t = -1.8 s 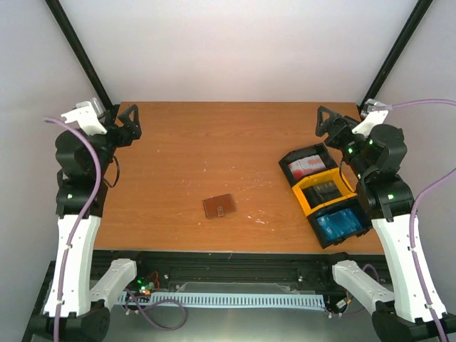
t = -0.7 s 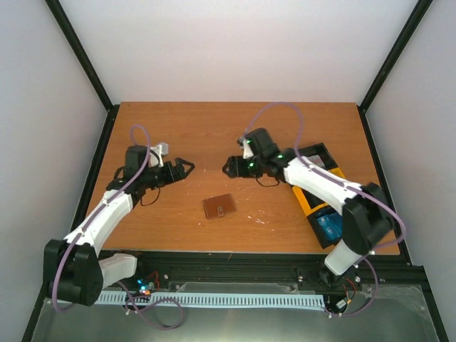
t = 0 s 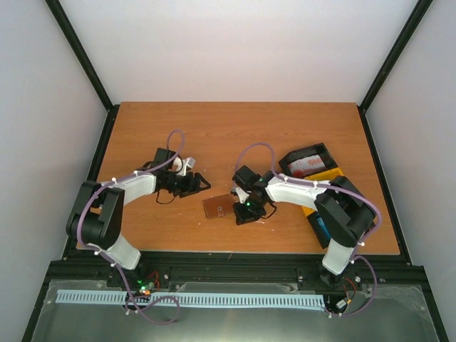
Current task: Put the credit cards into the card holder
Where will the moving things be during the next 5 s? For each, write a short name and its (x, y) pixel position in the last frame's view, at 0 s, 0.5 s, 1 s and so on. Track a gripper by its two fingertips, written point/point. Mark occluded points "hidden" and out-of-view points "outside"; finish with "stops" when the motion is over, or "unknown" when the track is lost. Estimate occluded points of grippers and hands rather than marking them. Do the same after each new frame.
brown leather card holder: (219, 206) (215, 204) (210, 196) (209, 196) (212, 196) (214, 195) (215, 194) (215, 194) (215, 194) (219, 194) (222, 192)
robot's left gripper: (199, 191)/(210, 187) (201, 194)/(211, 191) (198, 197)/(206, 194) (199, 197)/(205, 193) (201, 197)/(204, 195) (202, 197)/(203, 196) (202, 198)/(203, 197) (202, 195)/(205, 193) stops
robot's right gripper: (238, 223)/(241, 222) (229, 212)/(231, 211) (221, 191)/(227, 190) (213, 192)/(223, 189) (211, 195)/(222, 191) (215, 193)/(222, 190) (232, 191)/(238, 189) (229, 194)/(240, 191) (214, 194)/(230, 189) (225, 192)/(236, 189) (230, 190)/(240, 187)

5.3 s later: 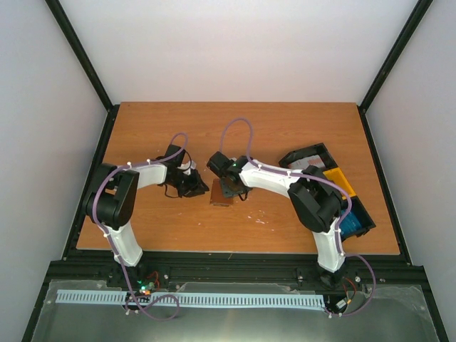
brown leather card holder: (222, 192) (220, 191) (219, 190) (217, 189) stops
robot's left gripper: (203, 193)/(207, 190) (201, 192)/(210, 186) (198, 191)/(210, 184) (193, 194)/(211, 185) (196, 194)/(212, 185) (199, 193)/(215, 185) (202, 194)/(217, 187) (200, 194)/(214, 188) (196, 194)/(207, 190) stops
robot's right gripper: (233, 190)/(240, 188) (236, 190)/(240, 189) (236, 192)/(236, 192) (226, 182)/(227, 182) (225, 183)/(225, 183) (224, 185)/(224, 185) (223, 183)/(223, 183) (224, 182)/(224, 182) (231, 182)/(232, 182) (230, 174)/(238, 173) (212, 178)/(220, 177)

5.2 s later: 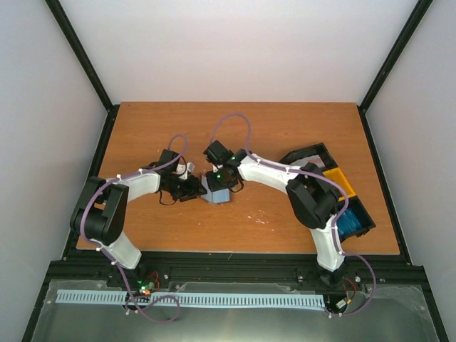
robot's left gripper: (198, 196)/(206, 192) (184, 198)/(196, 192) (164, 182)/(177, 175) (162, 174)/(178, 167) (174, 175)/(187, 170) (197, 182)/(205, 180) (215, 185)/(224, 184) (210, 191)/(220, 190) (207, 190)/(216, 189) stops
robot's right gripper: (209, 187)/(219, 185) (206, 195)/(220, 188) (206, 196)/(223, 188) (202, 189)/(220, 181) (201, 180)/(216, 176) (219, 172)/(234, 170) (282, 169)/(302, 170) (315, 196)/(336, 202) (311, 189)/(324, 191) (310, 193)/(323, 195) (309, 193)/(320, 195)

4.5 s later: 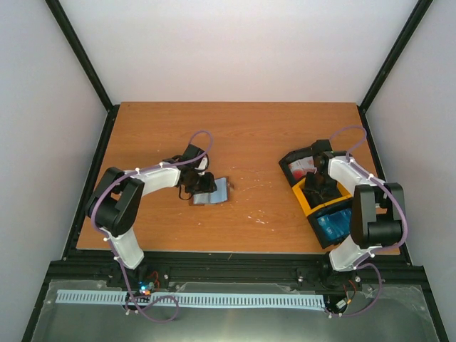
black credit card: (327, 190) (326, 189) (324, 188) (322, 188) (321, 188) (316, 188) (314, 187) (313, 187) (310, 180) (289, 169) (250, 176)
robot's right gripper: (310, 192)/(323, 195) (308, 192)/(320, 195) (307, 189)/(314, 190) (305, 189)/(310, 190) (303, 192)/(308, 194) (297, 194)/(306, 198) (299, 194)/(306, 196) (307, 194)/(309, 194) (317, 180)/(317, 180) (280, 168)/(280, 168) (236, 180)/(236, 180)

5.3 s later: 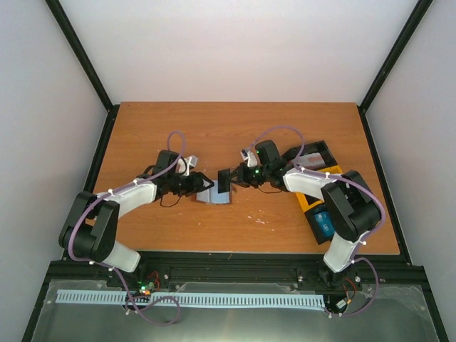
black credit card: (224, 181) (217, 180) (213, 179) (208, 186) (205, 190) (205, 191) (206, 190) (207, 190) (208, 192) stops
robot's left gripper: (205, 187)/(214, 184) (207, 185)/(214, 181) (209, 180)/(210, 179) (206, 186)/(206, 186) (201, 189)/(201, 189) (202, 191)/(202, 191) (204, 189)/(204, 189) (205, 190)/(205, 190) (205, 193)/(205, 193) stops
robot's right gripper: (226, 179)/(227, 179) (219, 176)/(219, 176) (215, 177)/(215, 177) (215, 181)/(222, 185) (218, 190)/(224, 190) (224, 191)/(233, 190) stops

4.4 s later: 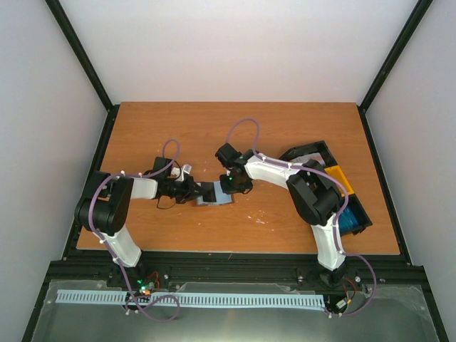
brown leather card holder: (214, 193) (214, 193) (213, 193) (212, 194) (212, 194) (211, 194) (211, 194) (211, 194) (210, 194) (205, 196) (202, 197)
robot's left gripper: (206, 192)/(206, 192) (207, 194)/(207, 193) (208, 195)/(208, 195) (210, 193)/(212, 192) (207, 192)/(207, 192) (204, 195)/(205, 195) (205, 193)/(205, 193) (206, 193)/(207, 193) (212, 193)/(212, 192) (203, 195)/(210, 189) (196, 199)/(205, 192)
robot's right gripper: (227, 192)/(232, 191) (227, 192)/(232, 192) (227, 192)/(232, 192) (227, 192)/(231, 192) (225, 192)/(229, 192) (225, 193)/(229, 192) (225, 193)/(229, 192) (225, 193)/(229, 192) (225, 193)/(229, 192) (220, 194)/(224, 194) (218, 195)/(222, 195)

